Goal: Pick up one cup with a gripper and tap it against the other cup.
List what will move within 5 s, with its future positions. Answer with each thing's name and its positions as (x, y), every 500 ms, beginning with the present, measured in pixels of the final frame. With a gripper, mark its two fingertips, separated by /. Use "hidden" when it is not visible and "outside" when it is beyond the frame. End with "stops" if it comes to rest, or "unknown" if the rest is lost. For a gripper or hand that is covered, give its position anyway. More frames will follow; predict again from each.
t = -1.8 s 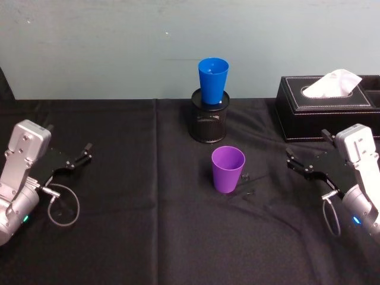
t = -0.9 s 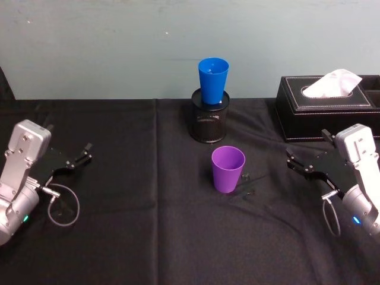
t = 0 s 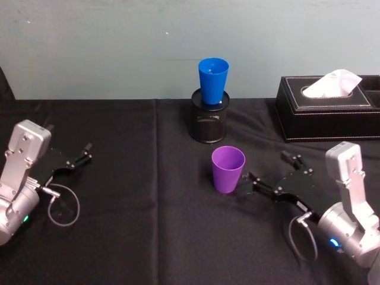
purple plastic cup: (227, 169) (227, 169) (223, 163) (220, 162) (218, 162) (224, 145) (228, 135) stops
robot's right gripper: (251, 173)/(281, 155) (225, 176)/(253, 157) (209, 167)/(237, 149) (204, 162)/(233, 145) (202, 158)/(224, 144) (207, 138)/(230, 123) (210, 131)/(233, 118) stops

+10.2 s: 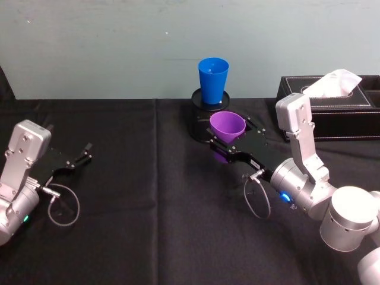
purple plastic cup: (227, 136) (227, 136) (226, 124) (219, 109) (217, 99) stops
robot's right gripper: (209, 132)/(232, 118) (210, 132)/(232, 118) (209, 120)/(231, 107) (201, 104)/(223, 93) (201, 94)/(224, 83) (200, 90)/(223, 80) stops

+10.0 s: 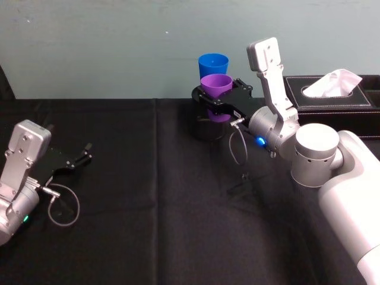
purple plastic cup: (217, 97) (217, 97) (217, 97) (221, 108) (226, 128) (228, 146) (229, 156) (230, 164) (228, 166) stops
robot's right gripper: (201, 91)/(224, 80) (201, 91)/(224, 80) (201, 91)/(224, 80) (203, 100)/(226, 89) (210, 123)/(234, 111) (212, 145)/(237, 133) (216, 156)/(242, 145) (212, 157)/(237, 147) (210, 159)/(235, 149) (210, 161)/(234, 150) (208, 162)/(240, 149)

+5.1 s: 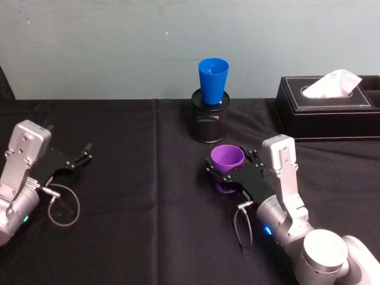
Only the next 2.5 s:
robot's right gripper: (208, 161)/(241, 148) (214, 147)/(249, 135) (251, 128)/(287, 116) (262, 132)/(297, 117) (262, 131)/(297, 117) unknown

